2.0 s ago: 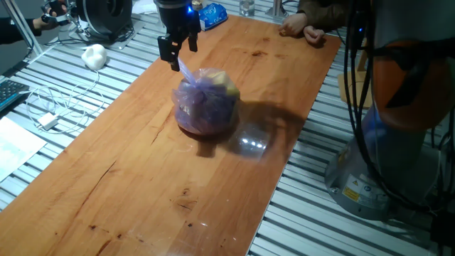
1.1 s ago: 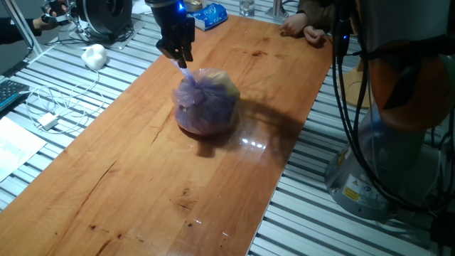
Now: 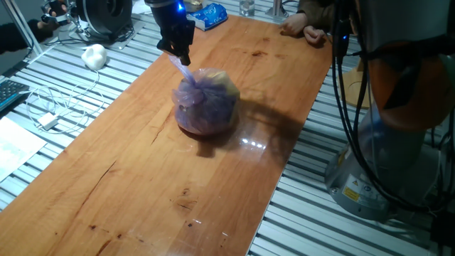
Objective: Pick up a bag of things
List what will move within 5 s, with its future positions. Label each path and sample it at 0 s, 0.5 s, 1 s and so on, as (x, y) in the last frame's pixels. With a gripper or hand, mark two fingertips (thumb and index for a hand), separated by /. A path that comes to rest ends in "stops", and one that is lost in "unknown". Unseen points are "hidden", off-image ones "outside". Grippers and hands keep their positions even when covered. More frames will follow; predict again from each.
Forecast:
filled purple plastic bag: (206, 101) (206, 101) (206, 101) (206, 101) (206, 101) (206, 98) (204, 91) (204, 78) (205, 74) (228, 59) (251, 44)
human hand on the left: (281, 28)/(280, 32) (281, 28)/(281, 33) (286, 12)/(287, 16) (281, 25)/(281, 31) (229, 46)/(227, 51) (193, 58)/(190, 61) (201, 51)/(197, 52) (213, 41)/(208, 38) (220, 42)/(215, 41) (251, 38)/(252, 39) (283, 33)/(288, 37)
human hand on the right: (314, 36)/(308, 38) (314, 36)/(308, 38) (313, 35)/(307, 37) (301, 29)/(302, 35) (294, 28)/(295, 34) (292, 29)/(292, 35) (296, 33)/(293, 39) (295, 33)/(292, 40) (295, 33)/(292, 40) (299, 31)/(297, 37) (302, 28)/(301, 35)
far-left human hand (operator): (53, 14)/(65, 7) (53, 13)/(65, 7) (53, 12)/(65, 6) (45, 8)/(57, 3) (34, 6)/(47, 2) (28, 5)/(41, 2) (28, 5)/(41, 2) (33, 3)/(45, 1) (31, 7)/(43, 6) (36, 5)/(48, 3) (41, 2)/(53, 0)
gripper: (186, 63)/(186, 63) (186, 63)/(186, 63) (187, 62)/(187, 62) (187, 62)/(187, 62) (187, 62)/(187, 62) (187, 62)/(187, 62) (186, 62)/(188, 61) (186, 63)/(196, 55) (189, 55)/(205, 41) (194, 41)/(208, 28) (202, 30)/(214, 17)

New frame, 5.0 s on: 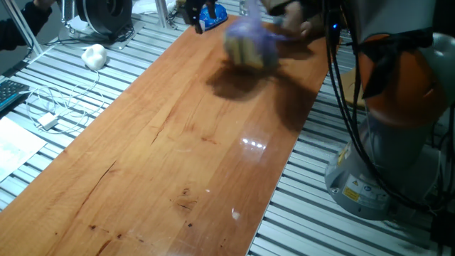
filled purple plastic bag: (251, 44) (290, 71) (316, 91) (295, 102) (247, 108) (221, 95) (193, 70) (188, 65) (187, 62) (232, 83) (250, 87)
human hand on the left: (283, 33)/(288, 37) (292, 60)/(289, 63) (287, 77)/(280, 78) (255, 75)/(248, 73) (223, 75)/(213, 73) (202, 59)/(192, 56) (178, 33)/(170, 28) (185, 35)/(178, 31) (216, 57)/(210, 57) (260, 78)/(262, 82) (272, 73)/(277, 78)
far-left human hand (operator): (41, 2)/(53, 0) (41, 3)/(54, 0) (40, 6)/(52, 3) (32, 6)/(45, 5) (25, 6)/(39, 7) (27, 8)/(41, 7) (33, 10)/(45, 7) stops
gripper: (202, 30)/(214, 17) (206, 32)/(220, 19) (203, 43)/(219, 31) (189, 46)/(206, 33) (177, 45)/(195, 32) (179, 57)/(198, 45) (190, 59)/(207, 47) (189, 51)/(205, 39) (190, 47)/(205, 35) (195, 53)/(211, 41) (196, 60)/(213, 48)

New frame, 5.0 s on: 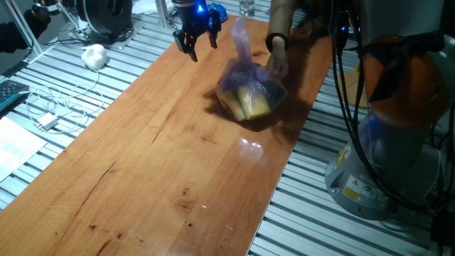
filled purple plastic bag: (250, 87) (240, 93) (230, 96) (222, 100) (199, 100) stops
human hand on the left: (272, 73)/(277, 78) (248, 55)/(248, 61) (241, 46)/(242, 52) (274, 65)/(286, 69) (235, 82)/(237, 95) (287, 10)/(291, 16) (309, 6)/(313, 13) outside outside outside (299, 2)/(304, 9)
human hand on the right: (299, 29)/(297, 36) (300, 30)/(298, 36) (300, 30)/(298, 36) (297, 31)/(295, 38) (298, 32)/(296, 38) outside outside outside outside outside (326, 11)/(326, 18)
far-left human hand (operator): (35, 11)/(47, 6) (32, 11)/(45, 8) (28, 10)/(41, 9) (22, 8)/(36, 7) (21, 4)/(35, 2) (31, 11)/(45, 6) (33, 17)/(47, 9) (35, 15)/(50, 8) (37, 14)/(53, 7) (39, 15)/(55, 7) (40, 16)/(57, 8)
gripper: (196, 60)/(213, 48) (196, 60)/(213, 48) (174, 58)/(193, 46) (164, 57)/(183, 45) (158, 61)/(178, 48) (169, 71)/(194, 56) (173, 78)/(198, 64) (177, 86)/(201, 72) (178, 89)/(203, 76) (181, 94)/(204, 82) (186, 95)/(201, 87)

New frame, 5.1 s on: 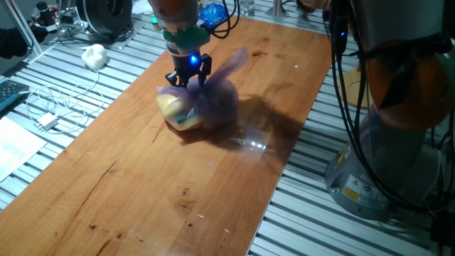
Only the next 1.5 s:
filled purple plastic bag: (198, 102) (199, 101) (198, 95) (196, 86)
far-left human hand (operator): (41, 16)/(57, 9) (38, 14)/(54, 9) (35, 12)/(50, 6) (31, 8)/(47, 4)
gripper: (186, 95)/(201, 87) (190, 91)/(195, 88) (190, 83)/(190, 83) (190, 70)/(190, 70)

